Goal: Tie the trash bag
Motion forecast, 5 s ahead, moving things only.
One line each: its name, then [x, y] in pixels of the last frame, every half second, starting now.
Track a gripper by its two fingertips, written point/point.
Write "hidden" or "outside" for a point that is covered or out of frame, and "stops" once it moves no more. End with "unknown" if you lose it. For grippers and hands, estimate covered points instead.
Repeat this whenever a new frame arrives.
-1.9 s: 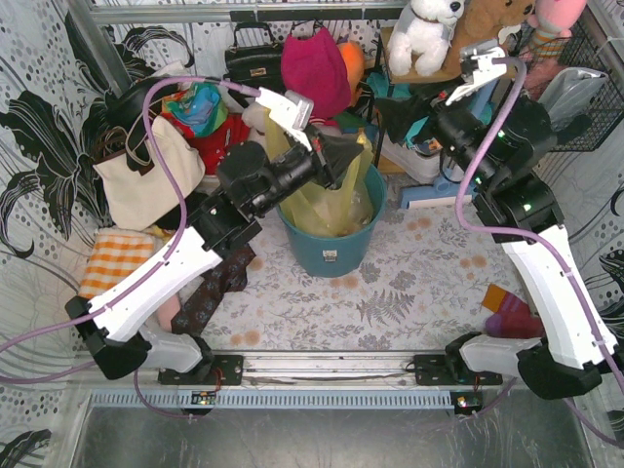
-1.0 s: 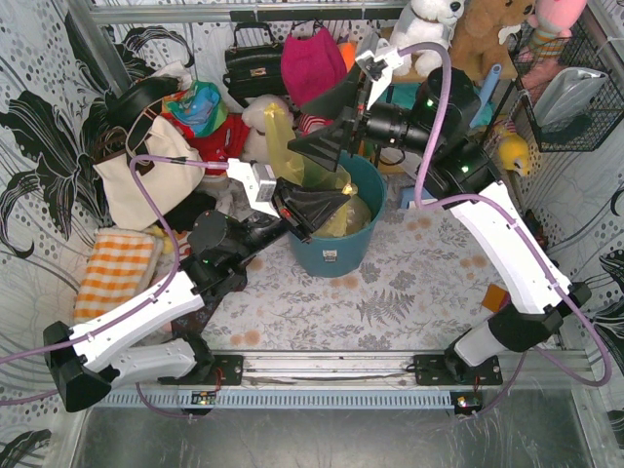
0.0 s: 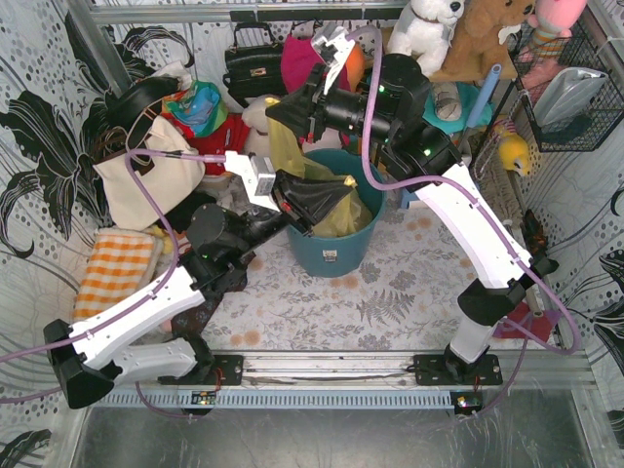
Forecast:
robot's left gripper: [353, 185]/[353, 185] [365, 153]/[365, 153] [352, 169]/[352, 169] [349, 176]/[349, 176] [346, 177]/[346, 177] [344, 175]/[344, 175] [349, 158]/[349, 158] [340, 167]/[340, 167] stops
robot's right gripper: [267, 109]/[267, 109] [278, 97]/[281, 94] [273, 98]/[295, 82] [257, 117]/[276, 96] [257, 130]/[270, 114] [272, 112]/[272, 112] [276, 105]/[278, 104] [270, 134]/[293, 114] [262, 131]/[283, 110] [260, 125]/[279, 108] [271, 121]/[292, 105]

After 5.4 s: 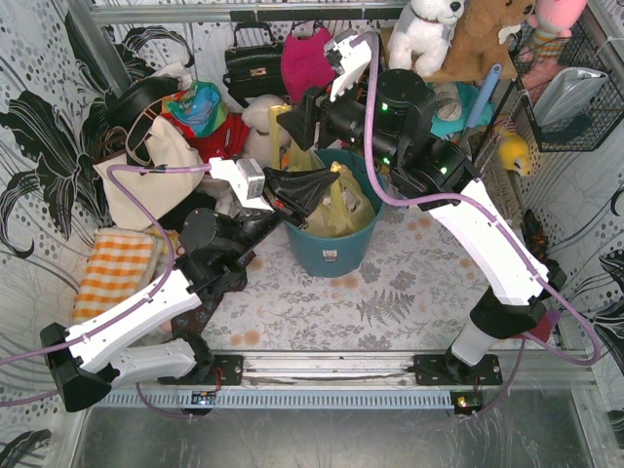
robot's left gripper: [339, 171]/[339, 171] [339, 171]/[339, 171] [340, 172]/[340, 172] [341, 172]/[341, 172] [343, 173]/[343, 173] [343, 173]/[343, 173] [350, 162]/[350, 162] [340, 135]/[340, 135] [334, 134]/[334, 134] [322, 143]/[322, 143] [324, 149]/[324, 149]
robot's right gripper: [279, 116]/[296, 104] [286, 111]/[296, 104] [282, 90]/[282, 90] [283, 98]/[300, 87] [264, 107]/[294, 80] [265, 112]/[278, 101] [272, 106]/[272, 106] [321, 92]/[321, 92] [335, 121]/[335, 121] [339, 145]/[339, 145] [332, 136]/[332, 136]

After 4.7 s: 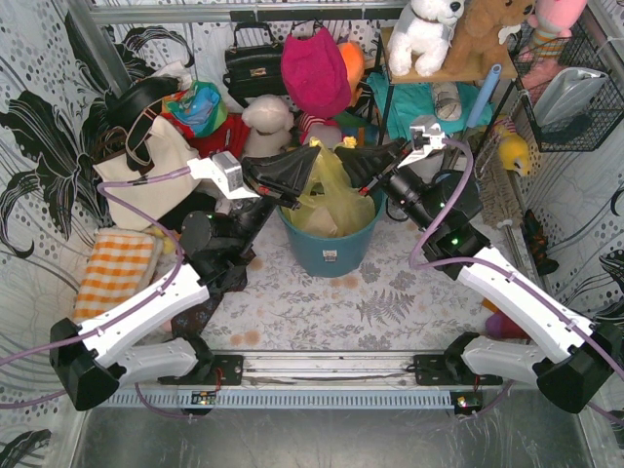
yellow trash bag: [329, 194] [331, 184] [329, 170] [330, 173] [330, 175] [329, 177] [329, 183] [332, 186] [333, 188] [331, 192] [327, 193]
robot's left gripper: [317, 144]/[317, 144] [338, 150]/[338, 150] [376, 125]/[376, 125] [391, 92]/[391, 92] [376, 129]/[376, 129] [345, 115]/[345, 115] [347, 115]/[347, 115] [348, 114]/[348, 114] [343, 113]/[343, 113] [342, 112]/[342, 112] [345, 119]/[345, 119]
robot's right gripper: [336, 147]/[336, 147] [319, 111]/[319, 111] [285, 68]/[285, 68] [269, 92]/[269, 92] [283, 106]/[283, 106] [304, 93]/[304, 93] [321, 121]/[321, 121] [345, 128]/[345, 128] [352, 136]/[352, 136] [346, 158]/[346, 158] [319, 185]/[319, 185]

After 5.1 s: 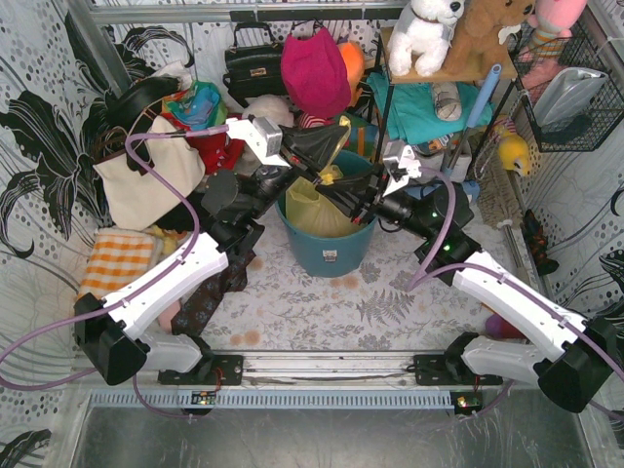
robot's left gripper: [345, 123]/[345, 123] [351, 134]/[351, 134] [351, 136]/[351, 136] [339, 138]/[352, 152] [290, 133]/[310, 144] [287, 154]/[299, 157] [306, 162]/[312, 167] [312, 170]/[312, 170] [308, 180]/[308, 180] [322, 206]/[322, 206] [323, 214]/[323, 214]
robot's right gripper: [315, 186]/[315, 186] [307, 181]/[307, 181] [306, 182]/[306, 182] [314, 174]/[314, 174] [318, 172]/[318, 172] [320, 173]/[320, 173] [320, 175]/[320, 175] [315, 177]/[315, 177] [315, 173]/[315, 173] [318, 180]/[318, 180] [324, 179]/[324, 179]

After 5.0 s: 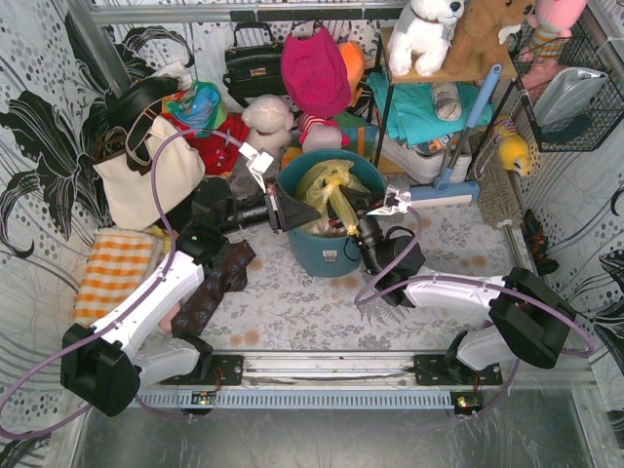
yellow trash bag: [331, 196] [328, 196] [324, 196] [322, 196] [321, 196] [321, 196] [322, 195] [321, 194] [317, 187] [315, 186] [317, 191]
teal bin: [331, 213] [329, 211] [328, 211] [328, 211] [328, 211] [328, 211] [328, 211] [328, 211] [323, 205] stops
robot's left gripper: [323, 215]/[323, 215] [323, 219]/[323, 220] [308, 206]/[315, 212] [290, 179]/[305, 188] [297, 149]/[313, 162] [306, 151]/[320, 172] [323, 162]/[323, 162] [310, 157]/[310, 157] [308, 161]/[308, 161] [304, 169]/[304, 169] [310, 202]/[310, 202]
robot's right gripper: [325, 178]/[325, 178] [319, 176]/[319, 176] [311, 183]/[311, 183] [310, 184]/[310, 184] [311, 184]/[311, 184] [311, 183]/[311, 183] [313, 182]/[313, 182] [318, 179]/[318, 179] [302, 180]/[302, 180] [310, 168]/[310, 168] [310, 167]/[310, 167]

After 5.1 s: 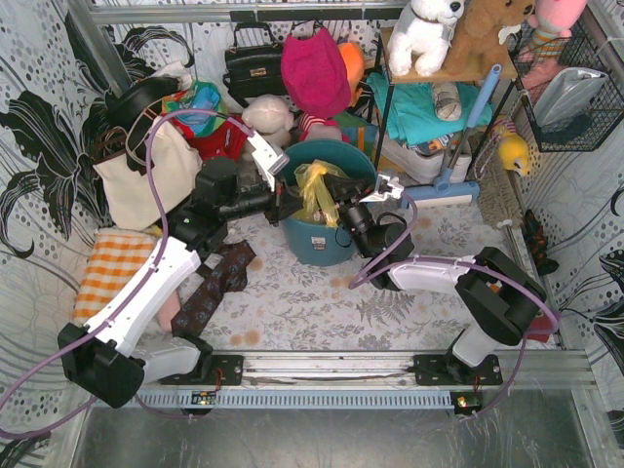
robot's left gripper: [311, 203]/[311, 203] [312, 216]/[312, 217] [288, 196]/[300, 209] [284, 147]/[302, 158] [310, 158]/[324, 167] [317, 175]/[320, 178] [323, 178]/[323, 178] [323, 180]/[324, 181] [301, 190]/[313, 199] [281, 162]/[301, 166] [302, 175]/[303, 175]
robot's right gripper: [310, 167]/[310, 167] [318, 169]/[318, 169] [319, 176]/[319, 176] [310, 184]/[310, 184] [308, 186]/[308, 186] [308, 185]/[308, 185] [305, 181]/[305, 181] stops

